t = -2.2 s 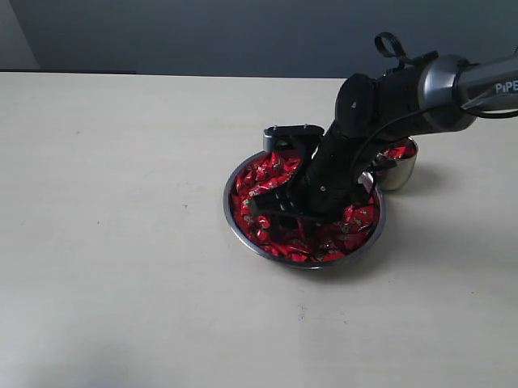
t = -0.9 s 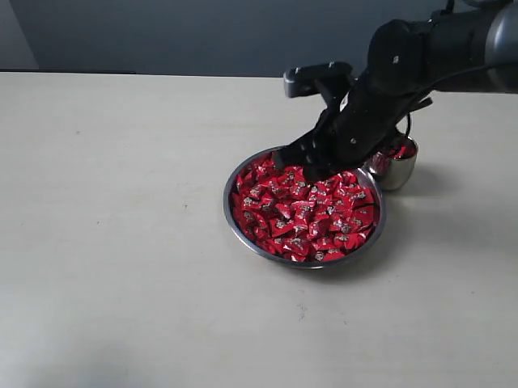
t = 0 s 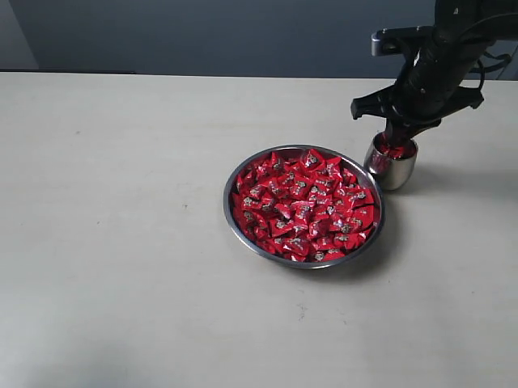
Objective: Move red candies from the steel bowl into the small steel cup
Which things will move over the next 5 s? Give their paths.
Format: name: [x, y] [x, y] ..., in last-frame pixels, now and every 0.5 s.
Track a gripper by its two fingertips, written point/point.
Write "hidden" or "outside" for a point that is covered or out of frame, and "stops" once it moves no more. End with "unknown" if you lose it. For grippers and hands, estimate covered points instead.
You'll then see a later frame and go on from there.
red wrapped candy: [283, 210] [283, 210] [283, 210] [283, 210] [283, 210] [283, 210] [283, 210] [283, 210] [283, 210] [283, 210] [290, 198]
robot's right gripper: [385, 140]/[397, 139] [386, 140]/[398, 139] [385, 141]/[400, 139] [383, 144]/[402, 141] [378, 144]/[398, 142] [375, 140]/[403, 138] [373, 107]/[394, 108] [301, 143]/[319, 143] [267, 203]/[289, 195] [270, 211]/[290, 200] [270, 219]/[290, 208]

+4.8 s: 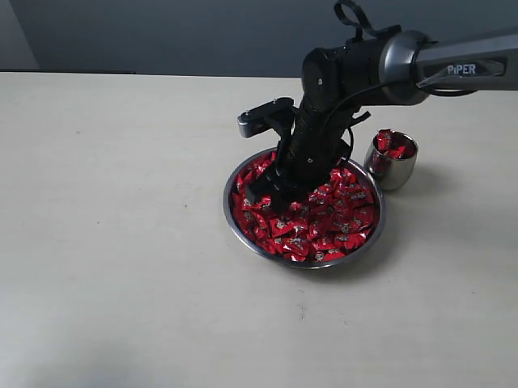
red wrapped candy: [282, 210] [300, 179] [318, 149] [336, 118] [377, 119] [401, 127] [400, 138] [400, 141] stops
robot's right gripper: [269, 214]/[290, 203] [271, 227]/[291, 216] [273, 209]/[283, 204] [319, 119]/[331, 115] [398, 98]/[411, 97] [386, 129]/[398, 128] [393, 138]/[405, 136] [391, 138]/[403, 136] [386, 138]/[407, 135] [389, 110]/[410, 107] [306, 118]/[325, 119]

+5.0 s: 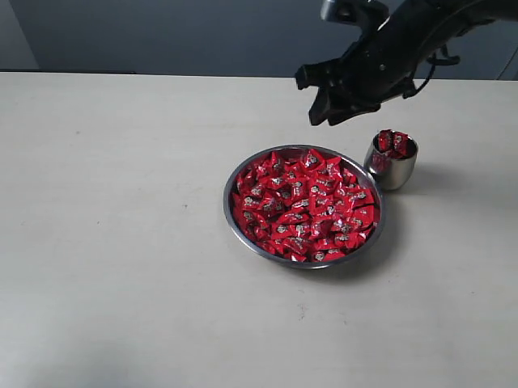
robot's right gripper: [306, 118]/[325, 119] [276, 160]/[293, 157] [249, 172]/[265, 165] [256, 178]/[271, 170] [251, 155]/[267, 148] [254, 174]/[269, 166] [260, 195]/[275, 187] [263, 195]/[278, 187] [265, 204]/[280, 196] [267, 203]/[278, 197] [266, 184]/[277, 178]

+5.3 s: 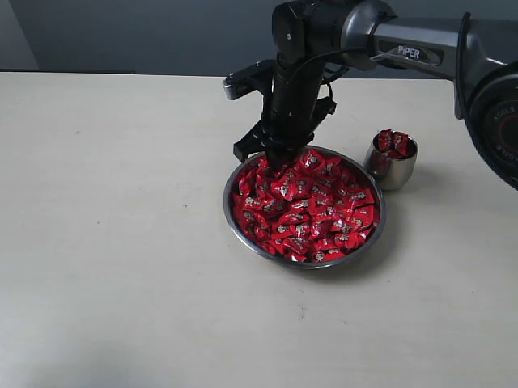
red wrapped candy: [278, 167] [325, 159] [372, 150] [400, 145] [400, 145] [402, 145] hidden hidden hidden hidden hidden
robot's right gripper: [268, 172]/[280, 165] [301, 115]/[314, 107] [401, 102]/[417, 99] [384, 149]/[398, 147] [384, 142]/[398, 140] [387, 129]/[402, 127] [384, 144]/[399, 143] [382, 156]/[396, 154] [382, 154]/[397, 152] [381, 154]/[397, 152] [380, 145]/[398, 143]

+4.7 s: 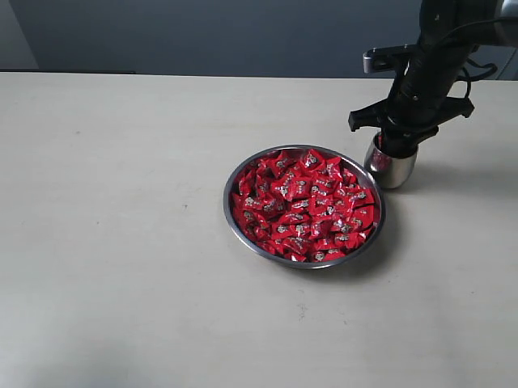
robot's right gripper: [380, 154]/[398, 152] [380, 145]/[398, 143] [376, 147]/[403, 143] [377, 146]/[404, 142] [386, 99]/[412, 95] [412, 42]/[412, 42] [469, 18]/[469, 18] [477, 10]/[477, 10] outside outside outside

